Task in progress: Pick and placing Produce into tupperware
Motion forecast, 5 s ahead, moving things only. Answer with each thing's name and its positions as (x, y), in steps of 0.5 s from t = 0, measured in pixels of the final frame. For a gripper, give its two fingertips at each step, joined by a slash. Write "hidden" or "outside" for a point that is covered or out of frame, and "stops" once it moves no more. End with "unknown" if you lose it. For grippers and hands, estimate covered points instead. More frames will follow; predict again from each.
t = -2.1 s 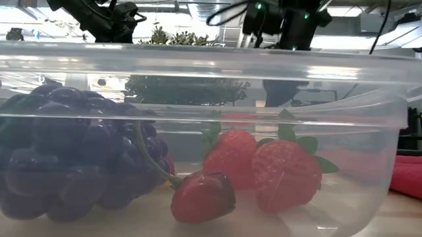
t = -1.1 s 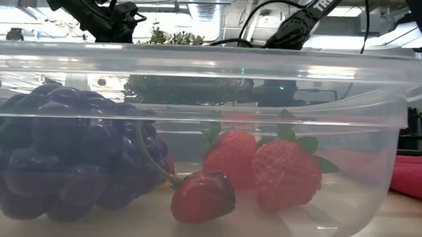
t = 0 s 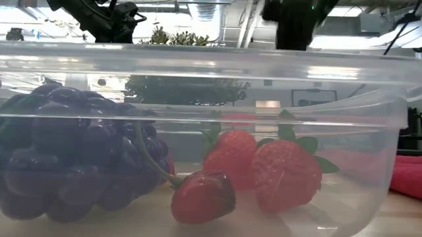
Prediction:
small round red fruit: hidden hidden (195, 50) (169, 94) hidden hidden hidden hidden hidden hidden hidden
robot's right gripper: (265, 72)/(265, 72) outside (161, 47)/(161, 47) (133, 78)/(135, 80) (138, 51)/(142, 54) (230, 43)/(232, 43) (241, 53)/(255, 56) (239, 83)/(259, 89) (242, 124)/(265, 126) (242, 130)/(264, 132) (243, 147)/(264, 148)

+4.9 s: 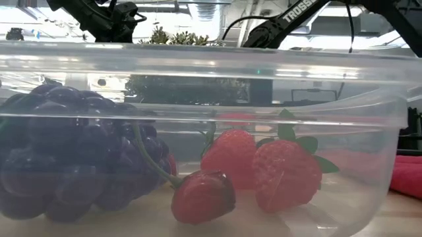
robot's right gripper: (246, 144)/(268, 145) (243, 151)/(265, 152) (248, 151)/(259, 151) (249, 151)/(250, 151) (257, 144)/(257, 144) (261, 120)/(261, 120) (267, 87)/(267, 87) (266, 25)/(266, 25) outside outside outside

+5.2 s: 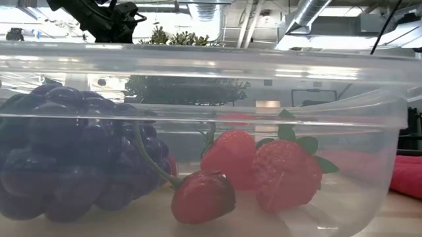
red cherry with stem: hidden hidden hidden (181, 4) (165, 98) (166, 112) (167, 126) stops
robot's left gripper: (142, 64)/(142, 64) (142, 64)/(142, 64) (142, 64)/(142, 64) (141, 64)/(141, 64) (141, 65)/(141, 65) (141, 65)/(141, 65) (141, 65)/(141, 65) (141, 65)/(141, 65) (140, 65)/(140, 65) (143, 64)/(143, 64) (153, 52)/(153, 52)
robot's right gripper: outside outside outside (193, 29)/(193, 30) (182, 127)/(183, 128) (171, 127)/(180, 131) (120, 45)/(133, 56) outside outside outside outside

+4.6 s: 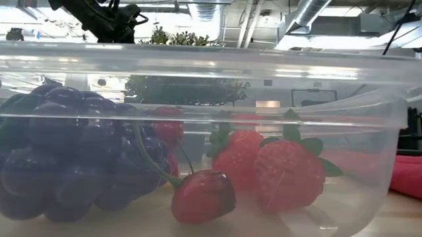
robot's left gripper: (143, 64)/(143, 64) (155, 49)/(155, 49) (152, 49)/(152, 49) (103, 64)/(103, 64) (66, 56)/(63, 48) (30, 50)/(11, 30) outside outside outside outside outside
robot's right gripper: outside outside outside (291, 51)/(289, 57) (293, 56)/(290, 61) (300, 53)/(296, 58) (301, 50)/(297, 57) (313, 39)/(308, 47) stops

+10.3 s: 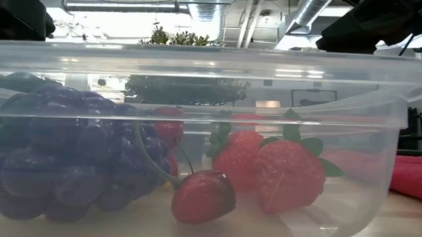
robot's left gripper: outside outside outside (85, 33)/(72, 24) (136, 43)/(129, 35) (142, 71)/(124, 50) (137, 81)/(117, 65) (156, 105)/(144, 100) (155, 122)/(146, 118) (128, 119)/(113, 118) (156, 93)/(144, 94)
robot's right gripper: (319, 32)/(313, 42) (319, 32)/(313, 42) (319, 32)/(313, 42) (319, 32)/(313, 42) (319, 32)/(313, 42) (319, 32)/(313, 42) (319, 32)/(314, 42) (319, 32)/(314, 42) (311, 37)/(306, 46) (310, 42)/(305, 50) (310, 43)/(306, 51)

